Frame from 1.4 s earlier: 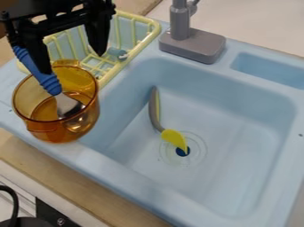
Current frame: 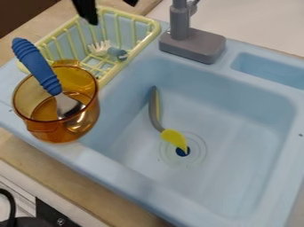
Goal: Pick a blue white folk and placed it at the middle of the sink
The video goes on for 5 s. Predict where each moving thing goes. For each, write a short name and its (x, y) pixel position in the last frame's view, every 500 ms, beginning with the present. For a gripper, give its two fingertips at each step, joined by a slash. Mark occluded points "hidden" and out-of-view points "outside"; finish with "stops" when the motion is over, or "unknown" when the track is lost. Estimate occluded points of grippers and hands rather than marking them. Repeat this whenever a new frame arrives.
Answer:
blue and white pasta fork: (108, 51) (108, 51) (108, 51) (108, 51) (108, 51) (108, 51) (111, 49) (114, 43) (108, 18) (112, 18) (144, 50)
black robot gripper: (94, 24)/(133, 6) (111, 28)/(144, 9) (109, 37)/(141, 19) (103, 48)/(134, 30) (100, 61)/(131, 44) (99, 73)/(128, 51) (106, 71)/(125, 55) (113, 65)/(123, 58) (107, 44)/(120, 38) (112, 47)/(128, 40) (143, 81)/(163, 72)

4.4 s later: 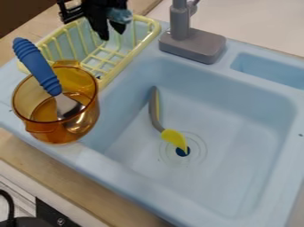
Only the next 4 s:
blue and white pasta fork: (105, 11) (138, 44) (170, 76) (204, 103) (216, 111) (217, 123) (216, 139) (216, 152) (216, 152)
black robot gripper: (105, 40)/(121, 33) (137, 74)/(156, 65) (168, 109)/(190, 97) (202, 134)/(226, 119) (213, 140)/(237, 125) (214, 151)/(237, 137) (211, 165)/(242, 153) (205, 172)/(246, 159) (195, 161)/(244, 144)

